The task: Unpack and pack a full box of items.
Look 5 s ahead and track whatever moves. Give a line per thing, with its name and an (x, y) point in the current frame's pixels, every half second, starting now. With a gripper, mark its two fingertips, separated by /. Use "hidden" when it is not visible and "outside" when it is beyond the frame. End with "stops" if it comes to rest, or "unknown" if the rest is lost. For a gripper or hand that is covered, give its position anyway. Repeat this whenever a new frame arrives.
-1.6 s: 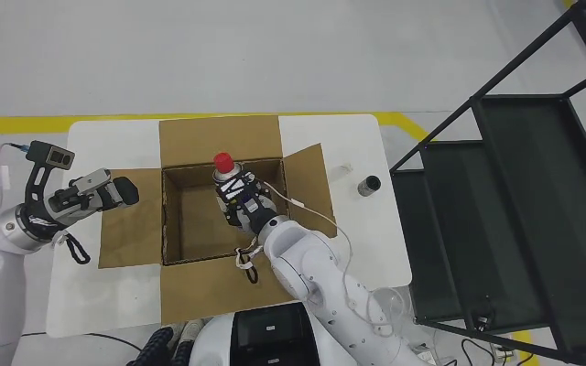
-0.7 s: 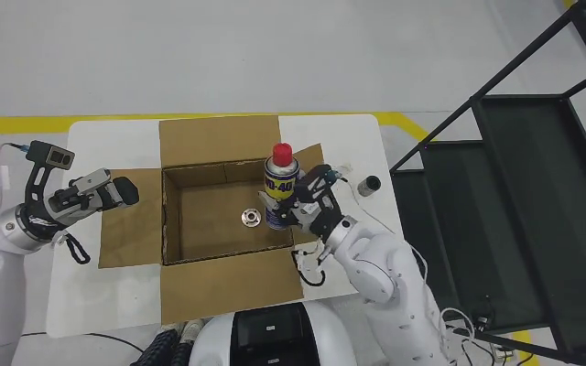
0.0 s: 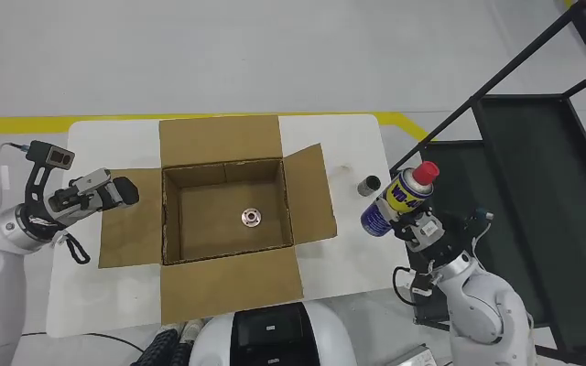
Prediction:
WD-40 spray can: (399, 199) (403, 196) (405, 195) (397, 203) (388, 207) (385, 205) (384, 200) stops
robot's right gripper: (375, 201)/(400, 185) (375, 201)/(399, 184) (390, 190)/(410, 181) (376, 202)/(399, 193) (373, 205)/(396, 195) (367, 200)/(391, 195) (368, 194)/(394, 191) (364, 199)/(396, 194) (372, 213)/(415, 203) (365, 214)/(410, 193) (325, 230)/(367, 187)

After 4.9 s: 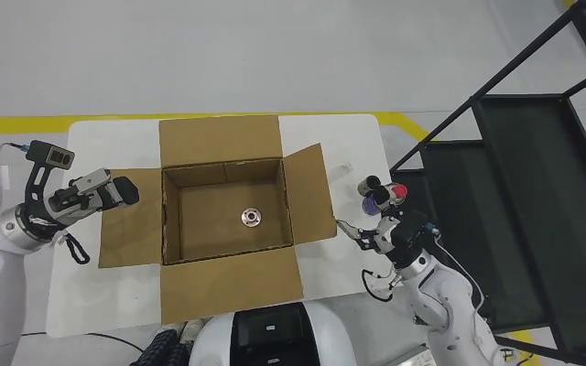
robot's right gripper: (335, 225)/(379, 186) (313, 236)/(351, 190) (288, 244)/(326, 187) (239, 237)/(269, 185) (245, 230)/(275, 184) (245, 230)/(275, 184) (237, 229)/(260, 182) (235, 238)/(256, 193) (238, 235)/(255, 200) (246, 224)/(252, 213) (241, 215)/(243, 211)

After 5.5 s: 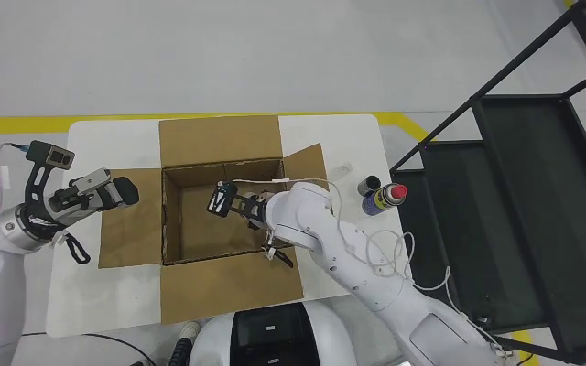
round metal flange: hidden hidden hidden hidden hidden hidden (370, 230) (372, 244) (365, 247) (360, 243) (359, 244)
robot's right gripper: (246, 212)/(249, 206) (248, 213)/(250, 207) (248, 213)/(250, 207) (251, 218)/(253, 212) (283, 219)/(286, 213) (335, 217)/(338, 211) (376, 231)/(379, 226) (369, 245)/(372, 241) (367, 246)/(370, 243) (356, 245)/(362, 241) (338, 264)/(372, 235)

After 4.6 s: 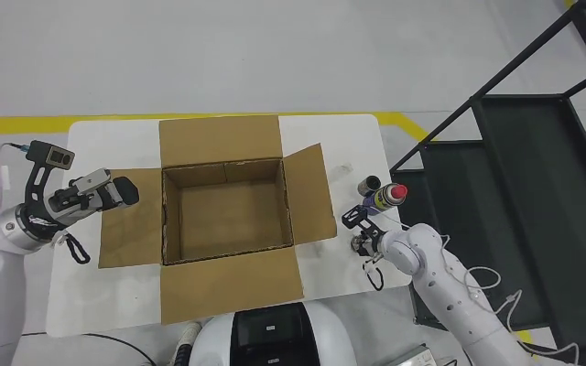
round metal flange: (359, 243) (359, 244) (359, 244) (359, 244) (359, 244) (359, 244) (358, 245) (357, 245) (355, 239) (363, 224) hidden
robot's right gripper: (352, 248)/(364, 238) (340, 269)/(374, 239) (342, 264)/(375, 237) (339, 261)/(373, 238) (341, 257)/(370, 240) (347, 251)/(366, 240) (350, 249)/(368, 240) (355, 245)/(360, 242) (350, 242)/(355, 238) (349, 206)/(355, 201) (283, 197)/(287, 190)

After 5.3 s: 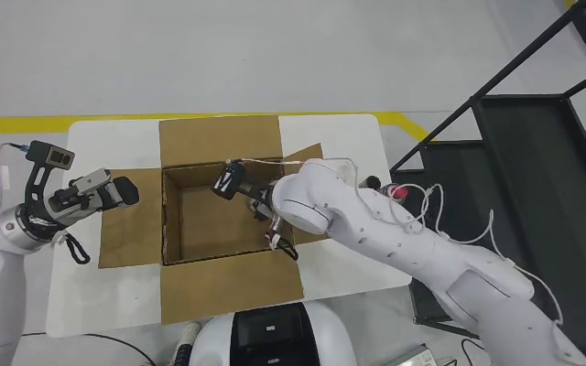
round metal flange: (257, 206) (258, 211) (259, 216) stops
robot's right gripper: (255, 205)/(258, 199) (257, 214)/(260, 209) (259, 218)/(262, 213) (248, 227)/(266, 203) (233, 239)/(262, 192) (281, 226)/(322, 173) (336, 217)/(380, 175) (370, 219)/(415, 190) (370, 219)/(415, 190) (374, 209)/(419, 190) (373, 206)/(416, 190)

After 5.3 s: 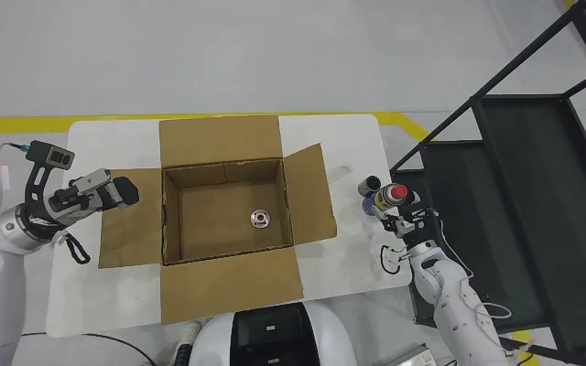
WD-40 spray can: (384, 199) (384, 199) (390, 197) (386, 192) (338, 198) (270, 209) (269, 205) (260, 205) (235, 200) (233, 203) (231, 206)
robot's right gripper: (369, 207)/(410, 193) (362, 203)/(401, 191) (373, 194)/(393, 189) (395, 187)/(418, 176) (310, 213)/(325, 183) (257, 218)/(269, 197) (258, 213)/(269, 194) (246, 212)/(259, 195) (219, 203)/(241, 195) (214, 214)/(237, 206) (216, 215)/(239, 208)

